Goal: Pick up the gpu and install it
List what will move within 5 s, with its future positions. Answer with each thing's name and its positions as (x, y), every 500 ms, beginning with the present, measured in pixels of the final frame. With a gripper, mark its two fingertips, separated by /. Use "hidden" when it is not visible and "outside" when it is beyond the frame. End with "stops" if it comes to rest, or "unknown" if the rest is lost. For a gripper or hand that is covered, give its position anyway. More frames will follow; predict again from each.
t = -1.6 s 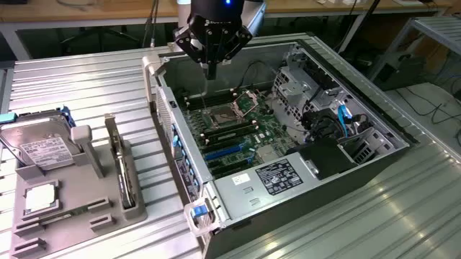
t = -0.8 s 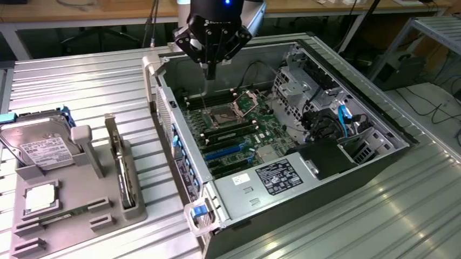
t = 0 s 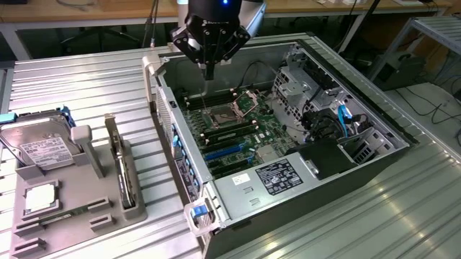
gripper: (208, 77)/(208, 77) (206, 77)/(206, 77) (203, 78)/(203, 78) (200, 78)/(200, 78) (199, 78)/(198, 78) (196, 79)/(196, 79) (194, 79)/(193, 79) (191, 80)/(191, 80) (189, 80)/(189, 80) (187, 80)/(187, 80) (185, 81)/(184, 81)

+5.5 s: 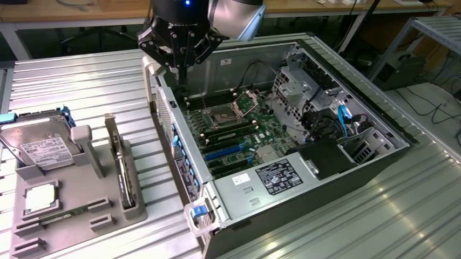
gripper: (182, 81)/(182, 81) (179, 81)/(179, 82) (177, 82)/(177, 82) (175, 82)/(174, 82) (172, 83)/(172, 83) (169, 83)/(169, 83) (166, 84)/(166, 84) (162, 84)/(162, 84) (159, 85)/(158, 85) (155, 86)/(155, 86) (151, 86)/(151, 86)

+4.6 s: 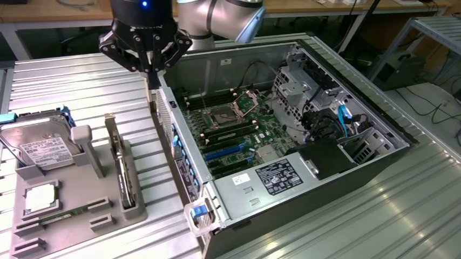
gripper: (154, 86)/(154, 86) (151, 86)/(150, 86) (147, 87)/(147, 87) (143, 87)/(143, 87) (139, 88)/(139, 88) (135, 89)/(135, 89) (130, 90)/(130, 90) (125, 90)/(125, 90) (120, 91)/(119, 91) (114, 92)/(113, 92) (108, 93)/(108, 93)

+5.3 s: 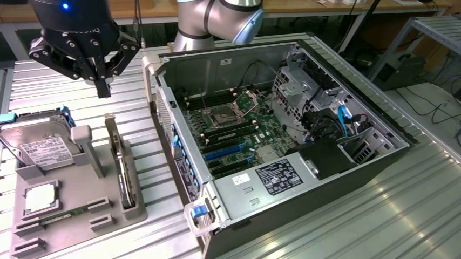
gripper: (105, 94)/(104, 94) (99, 95)/(99, 95) (96, 95)/(96, 95) (96, 95)/(96, 95) (96, 95)/(96, 95) (101, 95)/(91, 96) (107, 94)/(84, 97) (107, 94)/(84, 98) (109, 102)/(86, 106) (111, 111)/(88, 116) (112, 115)/(90, 121)

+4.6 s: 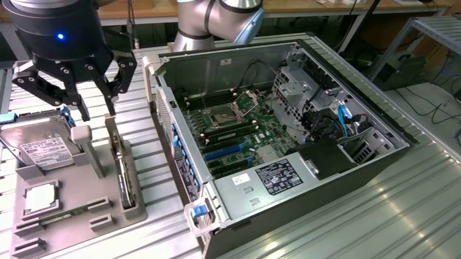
gripper: (111, 112)/(88, 117) (112, 118)/(90, 123) (117, 122)/(86, 129) (121, 125)/(86, 134) (122, 129)/(87, 138) (123, 132)/(89, 141) (123, 135)/(90, 144) (124, 138)/(91, 147) (125, 140)/(92, 149) (126, 145)/(94, 154) (128, 149)/(96, 158)

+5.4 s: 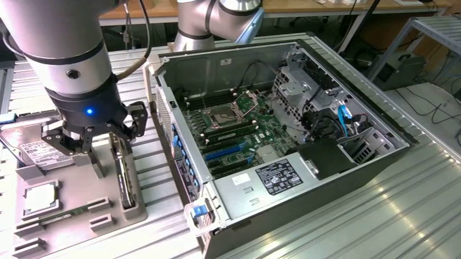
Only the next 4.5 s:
gripper: (128, 150)/(97, 160) (129, 153)/(99, 162) (130, 156)/(100, 165) (131, 159)/(101, 168) (132, 163)/(103, 172) (133, 165)/(104, 175) (134, 168)/(105, 177) stops

